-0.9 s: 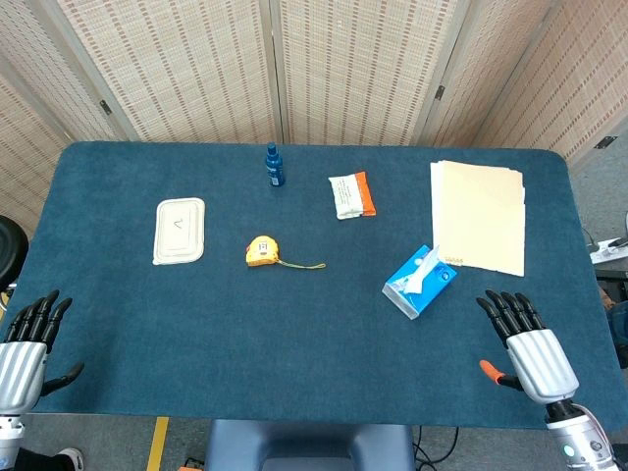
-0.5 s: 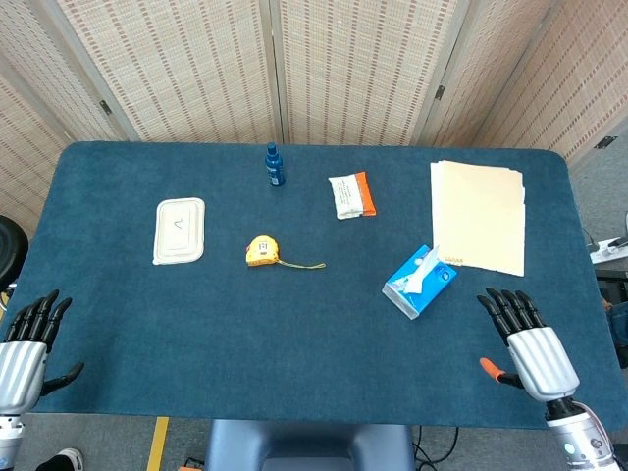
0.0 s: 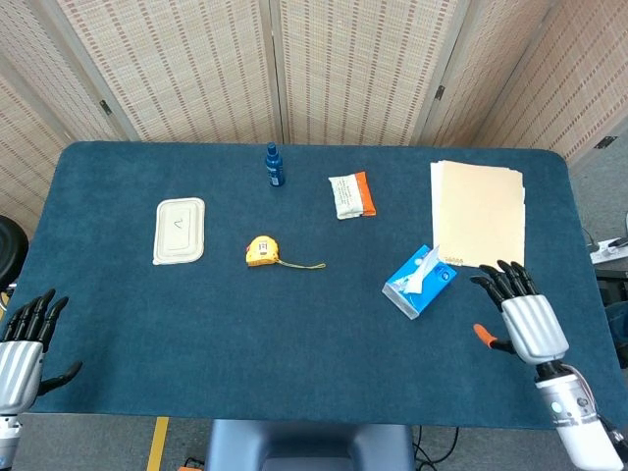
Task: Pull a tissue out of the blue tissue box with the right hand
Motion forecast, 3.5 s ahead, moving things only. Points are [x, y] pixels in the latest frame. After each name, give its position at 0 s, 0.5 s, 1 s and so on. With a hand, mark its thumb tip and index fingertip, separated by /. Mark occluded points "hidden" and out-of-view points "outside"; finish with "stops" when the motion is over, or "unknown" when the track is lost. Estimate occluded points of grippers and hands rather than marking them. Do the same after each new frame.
white tissue: [419, 276] [419, 276] [418, 278] [417, 284] [415, 282] [418, 324] [451, 361] [462, 408]
right robot hand: [476, 327]/[471, 279] [444, 287]/[441, 252] [432, 286]/[430, 263] [430, 288]/[427, 276] [426, 285]/[422, 270] [452, 340]/[445, 321] [474, 369]/[467, 351] [478, 366]/[476, 312]

